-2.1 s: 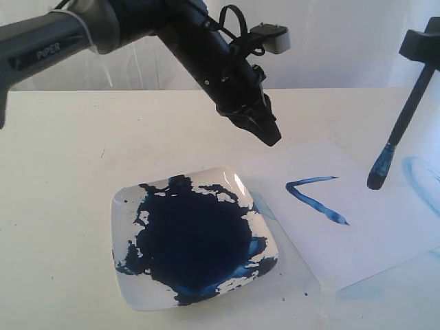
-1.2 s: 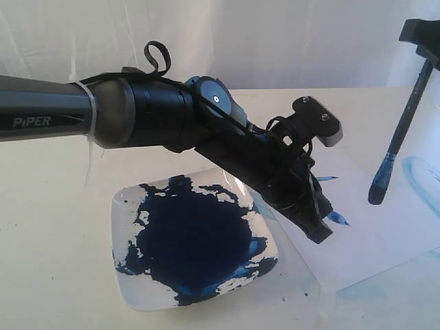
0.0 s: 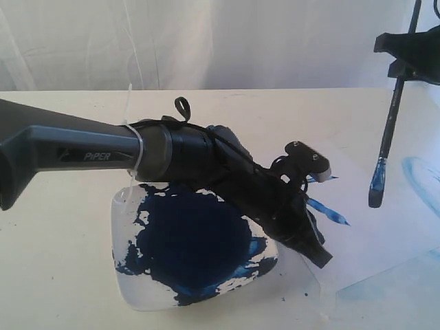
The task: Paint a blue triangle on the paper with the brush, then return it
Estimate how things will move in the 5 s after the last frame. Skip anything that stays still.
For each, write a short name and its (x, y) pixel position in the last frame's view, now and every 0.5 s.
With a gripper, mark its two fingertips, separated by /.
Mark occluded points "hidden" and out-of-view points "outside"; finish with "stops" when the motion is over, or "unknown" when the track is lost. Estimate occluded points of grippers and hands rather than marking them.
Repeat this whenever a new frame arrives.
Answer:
black paintbrush: (395, 107) (384, 116) (379, 122) (377, 128) (376, 133) (376, 135) (377, 132) (379, 131) (382, 128) (386, 119) (393, 109)
robot's left gripper: (320, 242)/(322, 244) (319, 245)/(321, 247) (318, 242)/(320, 244) (316, 246)/(318, 247) (315, 249)/(317, 251) (315, 253)/(317, 254) (315, 252)/(317, 254) (315, 252)/(317, 253) stops
robot's right gripper: (389, 71)/(396, 73) (381, 78)/(388, 81) (377, 89)/(384, 92) (378, 92)/(385, 95) (374, 104)/(381, 106) (376, 103)/(382, 106) (377, 102)/(383, 104) (375, 108)/(382, 110) (382, 99)/(389, 102) (389, 91)/(395, 94) (397, 81)/(404, 84)

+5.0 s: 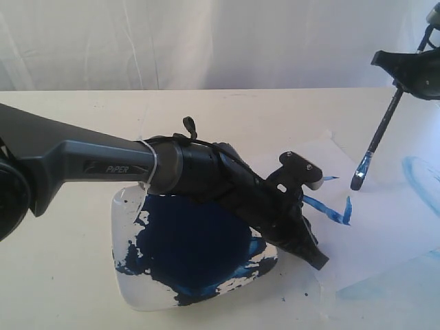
black paintbrush: (393, 109) (386, 124) (379, 139) (386, 139) (391, 139) (392, 137) (396, 130) (400, 122) (404, 112) (390, 102) (364, 91)
robot's right gripper: (397, 81)/(404, 84) (389, 84)/(395, 87) (382, 109)/(389, 112) (394, 112)/(400, 115) (398, 106)/(404, 110) (397, 112)/(403, 116) (402, 107)/(409, 110) (410, 99)/(416, 103) (423, 80)/(430, 84) (423, 43)/(430, 47) (356, 6)/(362, 7)

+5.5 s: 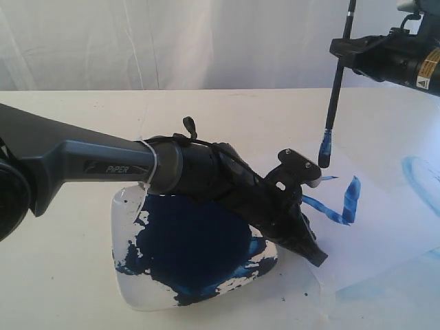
black paintbrush: (338, 80) (336, 82) (335, 85) (334, 93) (341, 95) (348, 96) (355, 96) (362, 90) (367, 70) (380, 66) (382, 81)
robot's left gripper: (312, 244)/(314, 245) (312, 244)/(314, 245) (312, 244)/(314, 245) (312, 244)/(314, 245) (312, 244)/(314, 245) (312, 244)/(314, 245) (312, 244)/(314, 245) (312, 244)/(314, 245) (321, 219)/(323, 221) (263, 186)/(265, 187) (147, 196)/(150, 199)
robot's right gripper: (331, 45)/(336, 45) (330, 56)/(335, 56) (326, 58)/(331, 58) (324, 68)/(329, 67) (328, 73)/(332, 72) (334, 72)/(340, 71) (345, 72)/(351, 71) (351, 66)/(357, 65) (360, 27)/(366, 26) outside (389, 1)/(397, 1)

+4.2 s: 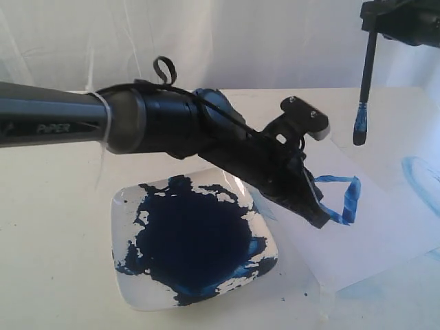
black paintbrush: (369, 62) (387, 69) (379, 89) (328, 97) (283, 105) (256, 131) (238, 155) (228, 174) (232, 186) (235, 190) (233, 193)
robot's left gripper: (319, 202)/(321, 203) (217, 193)/(219, 194) (95, 202)/(97, 205) outside outside outside outside outside stops
robot's right gripper: (363, 7)/(369, 6) outside (380, 6)/(387, 6) (322, 18)/(328, 19) (285, 47)/(289, 52) (269, 95)/(272, 101) (248, 118)/(251, 124) (238, 141)/(241, 147) (247, 156)/(250, 162) (248, 161)/(252, 166) (245, 158)/(249, 163)

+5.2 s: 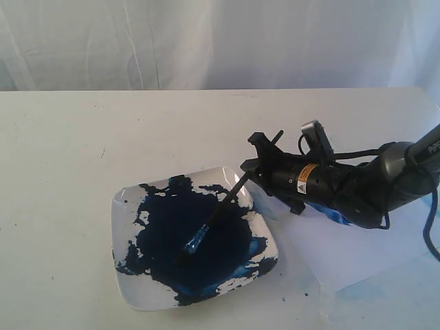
black paintbrush: (231, 196) (227, 201) (224, 206) (222, 207) stops
robot's left gripper: outside outside outside outside outside outside outside outside outside (16, 247)/(19, 250) (22, 280)/(24, 281)
robot's right gripper: (243, 165)/(246, 170) (237, 160)/(246, 174) (232, 159)/(247, 178) (237, 150)/(256, 168) (265, 119)/(266, 119) (325, 128)/(325, 128) (327, 132)/(327, 132) stops

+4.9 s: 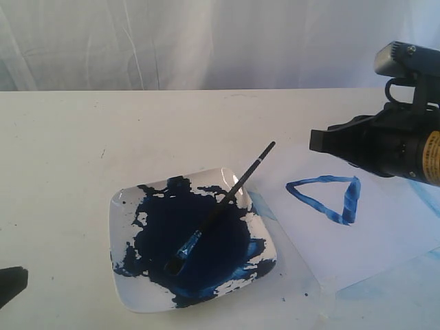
robot's left gripper: (24, 277)/(26, 278) outside outside outside outside outside stops
robot's right gripper: (328, 132)/(328, 132) (328, 132)/(328, 132) (328, 132)/(328, 132) (328, 132)/(328, 132) (328, 132)/(328, 132) (328, 132)/(328, 132) (328, 132)/(328, 132) (330, 126)/(331, 126) outside outside outside

